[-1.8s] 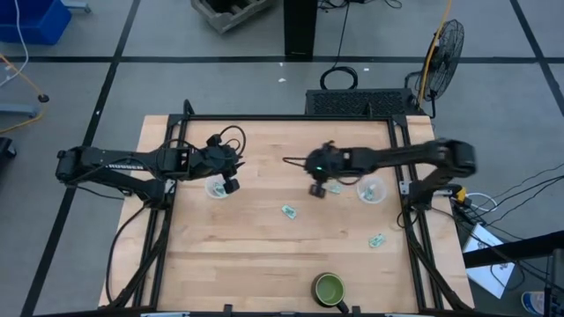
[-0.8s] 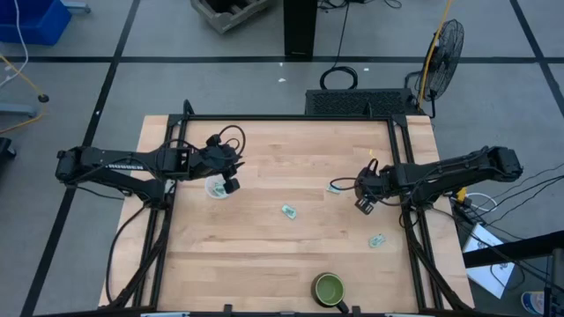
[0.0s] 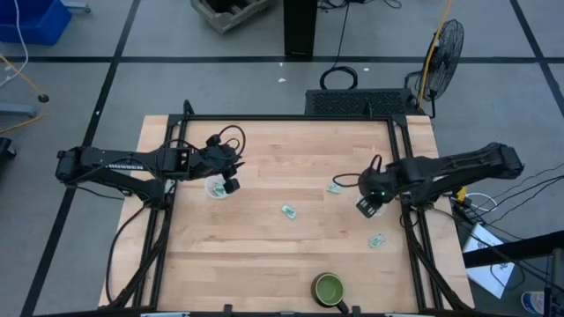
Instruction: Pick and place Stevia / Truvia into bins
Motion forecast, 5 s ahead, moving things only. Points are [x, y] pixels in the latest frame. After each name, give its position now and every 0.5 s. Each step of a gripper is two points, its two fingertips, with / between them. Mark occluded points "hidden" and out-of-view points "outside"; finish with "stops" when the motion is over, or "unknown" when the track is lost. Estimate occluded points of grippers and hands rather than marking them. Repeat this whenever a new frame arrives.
green sweetener packet: [376, 240] hidden hidden hidden hidden hidden hidden [369, 232] [368, 232] [364, 225] [362, 206]
robot's right gripper: [370, 203]/[373, 200] [380, 246]/[382, 245] [383, 245]/[386, 244] [379, 246]/[382, 245] [378, 242]/[379, 242] [378, 236]/[382, 235] [373, 231]/[378, 230] [372, 234]/[378, 233] [376, 232]/[376, 232] [357, 229]/[357, 229] [366, 196]/[366, 196]

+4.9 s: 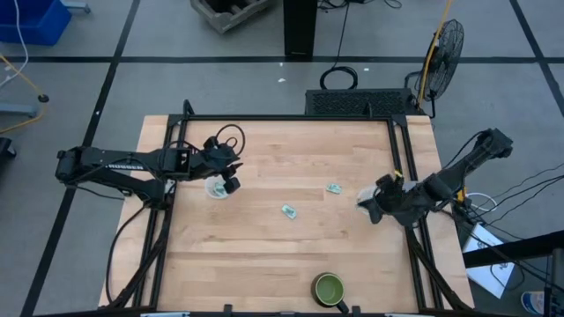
robot's left gripper: [240, 158]/[242, 163] [241, 158]/[243, 162] [241, 158]/[243, 162] [241, 158]/[243, 162] [241, 158]/[243, 162] [241, 158]/[243, 163] [242, 162]/[244, 167] [266, 185]/[267, 190] [281, 209]/[279, 214] [282, 210]/[281, 215] [283, 209]/[283, 209]
robot's right gripper: [360, 204]/[360, 204] [372, 192]/[372, 192] [373, 198]/[373, 198] [372, 197]/[373, 196] [363, 196]/[365, 192] [336, 183]/[337, 179] [328, 179]/[330, 171] [325, 177]/[328, 168] [325, 175]/[328, 166] stops

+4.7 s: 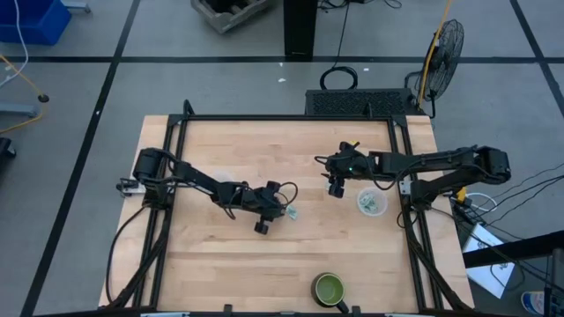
green sweetener packet: [291, 212] [290, 209] [289, 206] [291, 203] [293, 201] [294, 198] [294, 194] stops
robot's left gripper: [284, 208]/[283, 213] [284, 206]/[283, 206] [279, 198]/[279, 198] [283, 197]/[281, 206] [286, 197]/[285, 201] [286, 194]/[286, 197] [287, 194]/[286, 197] [289, 192]/[288, 195] [293, 192]/[293, 194] [289, 190]/[289, 190] [286, 189]/[285, 191]
robot's right gripper: [322, 173]/[324, 164] [322, 173]/[324, 164] [321, 173]/[323, 164] [320, 172]/[323, 163] [320, 172]/[323, 163] [320, 172]/[323, 163] [320, 172]/[323, 163] [320, 172]/[323, 163] [320, 172]/[323, 163] [319, 178]/[321, 169] [306, 189]/[308, 180]

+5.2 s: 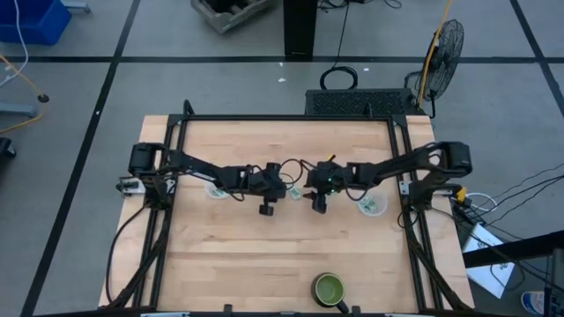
robot's left gripper: [285, 188]/[284, 193] [290, 188]/[289, 195] [292, 189]/[291, 196] [290, 190]/[288, 197] [285, 193]/[285, 193] [267, 177]/[267, 177] [224, 184]/[224, 184] [221, 185]/[222, 185] [224, 184]/[225, 189] [235, 180]/[236, 186] [242, 177]/[243, 183]
robot's right gripper: [303, 195]/[304, 187] [300, 202]/[301, 194] [297, 196]/[298, 188] [297, 198]/[298, 190] [295, 196]/[296, 188] [296, 195]/[297, 186] [298, 196]/[298, 188] [298, 196]/[298, 188] [300, 196]/[300, 187] [322, 189]/[324, 180] [327, 188]/[330, 180]

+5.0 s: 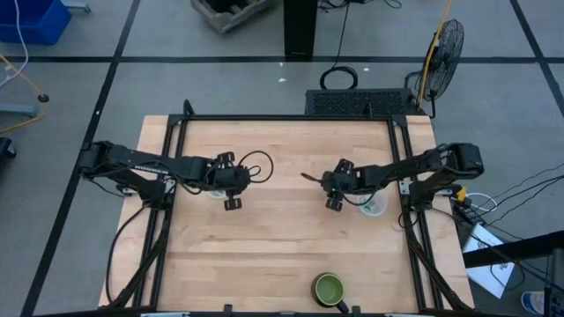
robot's left gripper: [242, 177]/[243, 183] [242, 177]/[243, 184] [242, 177]/[243, 184] [242, 178]/[243, 184] [242, 178]/[244, 184] [249, 177]/[250, 183] [230, 168]/[232, 174] [190, 152]/[192, 157] [203, 164]/[204, 170] [201, 165]/[201, 171] [216, 171]/[216, 176]
robot's right gripper: [327, 188]/[330, 180] [333, 190]/[336, 182] [335, 188]/[335, 187] [358, 189]/[358, 189] [369, 200]/[371, 198] [372, 204]/[375, 199] [374, 194]/[377, 189] [366, 179]/[368, 173] [370, 196]/[368, 189] [372, 195]/[370, 188] [359, 202]/[357, 195]

